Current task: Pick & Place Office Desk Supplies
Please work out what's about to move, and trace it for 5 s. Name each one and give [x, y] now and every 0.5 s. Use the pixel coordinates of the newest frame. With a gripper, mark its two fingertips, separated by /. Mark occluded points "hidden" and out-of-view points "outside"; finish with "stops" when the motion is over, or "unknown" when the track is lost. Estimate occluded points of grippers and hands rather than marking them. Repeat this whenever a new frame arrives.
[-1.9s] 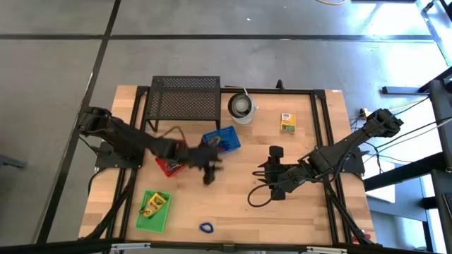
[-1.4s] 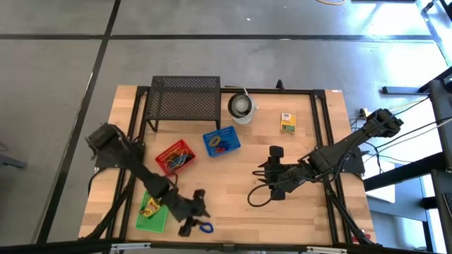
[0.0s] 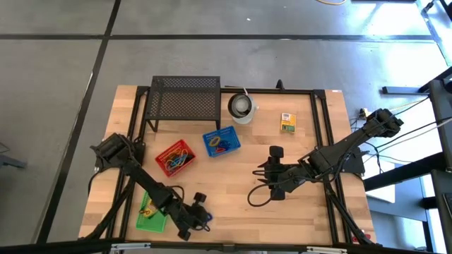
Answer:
blue hair tie: [207, 217] [213, 202] [226, 188] [229, 159] [222, 145] stops
robot's left gripper: [206, 215]/[204, 220] [214, 206]/[214, 208] [229, 192]/[229, 193] [232, 162]/[233, 164] [223, 141]/[224, 143] [222, 141]/[222, 143] [221, 141]/[223, 144] [224, 138]/[227, 143] [226, 144]/[229, 149] stops
robot's right gripper: [259, 179]/[259, 167] [259, 179]/[259, 167] [259, 179]/[259, 167] [259, 179]/[259, 167] [259, 179]/[259, 167] [274, 164]/[274, 153] [287, 144]/[291, 135] [288, 138]/[292, 131] [284, 133]/[289, 127] [283, 132]/[288, 126] [287, 130]/[289, 128]

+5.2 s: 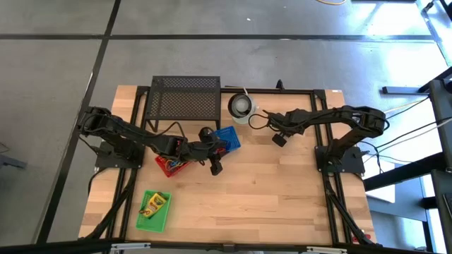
yellow crayon box: hidden hidden hidden [252, 171] [246, 173] [246, 174] [249, 175] [238, 177] [205, 191] [174, 208] [160, 205]
robot's left gripper: [227, 146]/[229, 152] [227, 150]/[229, 156] [230, 154]/[231, 161] [245, 164]/[245, 175] [250, 167]/[250, 178] [249, 176]/[249, 177] [249, 176]/[249, 178] [239, 173]/[239, 174] [203, 194]/[203, 195] [176, 203]/[176, 204] [157, 204]/[158, 204]
robot's right gripper: [287, 129]/[288, 129] [283, 134]/[283, 134] [272, 156]/[272, 156] [263, 171]/[263, 171] [258, 174]/[258, 174] [257, 173]/[257, 173] [258, 176]/[256, 169] [263, 178]/[259, 165] stops

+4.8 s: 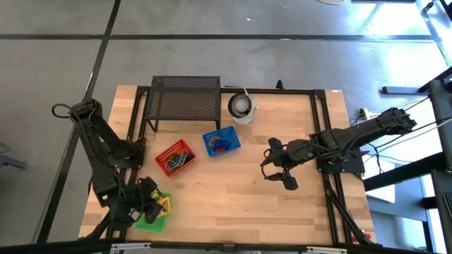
red plastic basket: [175, 157] [175, 157] [175, 157] [175, 157] [175, 157] [175, 157] [175, 157] [174, 157] [171, 157] [180, 156] [191, 134]
robot's left gripper: [162, 206]/[163, 207] [156, 199]/[157, 200] [157, 201]/[158, 203] [157, 201]/[159, 203] [155, 187]/[159, 191] [164, 179]/[167, 184] [168, 174]/[166, 179] [165, 168]/[163, 173] [168, 173]/[168, 173] [179, 174]/[179, 174] [193, 154]/[192, 155]
robot's right gripper: [265, 179]/[261, 167] [265, 179]/[261, 167] [262, 181]/[258, 169] [258, 182]/[254, 170] stops

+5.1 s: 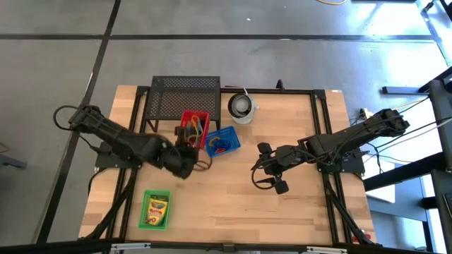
red plastic basket: [194, 129] [177, 102] [162, 95] [158, 95] stops
robot's left gripper: [194, 148]/[194, 148] [178, 120]/[178, 120] [164, 110]/[164, 110] [162, 110]/[162, 111] [161, 107]/[161, 109] [159, 105]/[159, 109] [168, 104]/[169, 108] [185, 117]/[188, 120] [194, 124]/[197, 127] [200, 138]/[201, 142] [202, 148]/[200, 150]

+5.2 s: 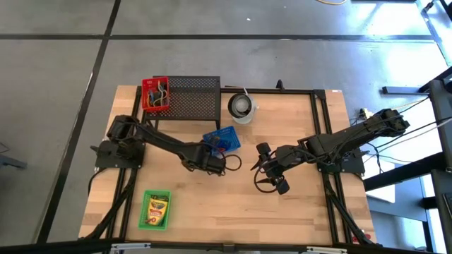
blue plastic basket: [221, 141] [221, 141] [221, 141] [222, 142] [223, 142] [221, 135] [210, 111] [195, 95] [189, 92] stops
robot's left gripper: [205, 145]/[203, 148] [209, 149]/[207, 152] [211, 153]/[208, 156] [209, 155]/[209, 155] [214, 161]/[214, 161] [218, 161]/[218, 161] [209, 135]/[209, 135] [200, 109]/[200, 110] stops

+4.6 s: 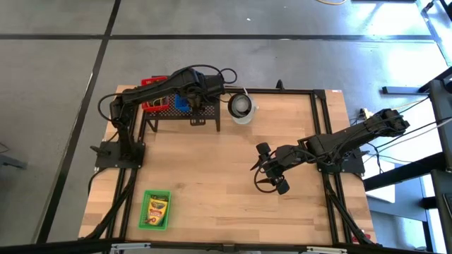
robot's left gripper: [199, 108]/[199, 108] [199, 109]/[199, 109] [199, 109]/[199, 109] [198, 107]/[198, 107] [194, 109]/[194, 109] [192, 112]/[192, 112] [191, 111]/[191, 111] [191, 111]/[191, 111] [190, 107]/[191, 112] [187, 105]/[189, 111] [183, 156]/[184, 163]

